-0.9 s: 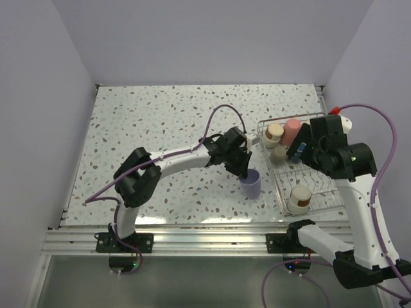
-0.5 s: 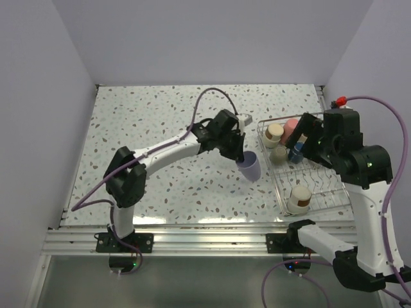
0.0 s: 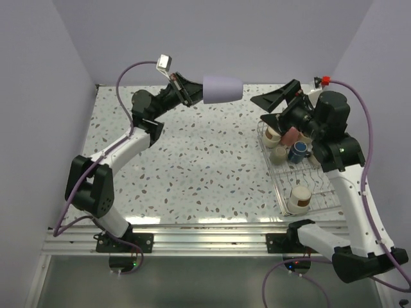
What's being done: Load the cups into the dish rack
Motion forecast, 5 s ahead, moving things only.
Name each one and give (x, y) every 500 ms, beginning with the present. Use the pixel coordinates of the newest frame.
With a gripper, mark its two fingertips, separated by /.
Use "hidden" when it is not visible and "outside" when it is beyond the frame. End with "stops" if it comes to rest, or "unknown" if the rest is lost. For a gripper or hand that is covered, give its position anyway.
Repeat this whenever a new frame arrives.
lavender cup: (223, 90) (223, 95) (232, 96) (234, 97) (247, 106) (279, 128) (309, 151) (325, 174) (331, 183) (335, 188) (336, 191)
robot's left gripper: (215, 88)/(215, 88) (219, 92)/(219, 92) (228, 94)/(228, 94) (234, 93)/(233, 93) (233, 102)/(234, 100) (193, 111)/(211, 108) (174, 127)/(195, 125) (179, 133)/(200, 133) (183, 136)/(202, 137) stops
robot's right gripper: (253, 98)/(262, 115) (250, 78)/(249, 95) (239, 80)/(239, 98) (237, 86)/(238, 99) (238, 91)/(242, 103) (274, 101)/(289, 110) (302, 142)/(322, 148) (322, 167)/(342, 174) (326, 174)/(345, 182) (331, 181)/(348, 190) (331, 184)/(348, 193)

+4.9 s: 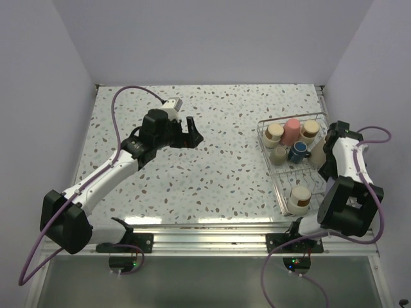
robot's left gripper: (183, 136)/(202, 138) (183, 136)/(202, 137) (182, 136)/(202, 138) (184, 131)/(203, 133) (176, 127)/(197, 127) (142, 129)/(166, 124) (117, 158)/(140, 151) (124, 150)/(146, 149) (118, 151)/(140, 150) (120, 146)/(142, 145) (120, 146)/(142, 145)
robot's right gripper: (331, 184)/(348, 192) (330, 185)/(347, 192) (329, 178)/(352, 190) (329, 144)/(351, 160) (301, 114)/(323, 129) (282, 127)/(304, 133) (274, 139)/(297, 139) (271, 142)/(294, 142) (267, 141)/(290, 142) (273, 141)/(298, 144) (308, 161)/(338, 171)

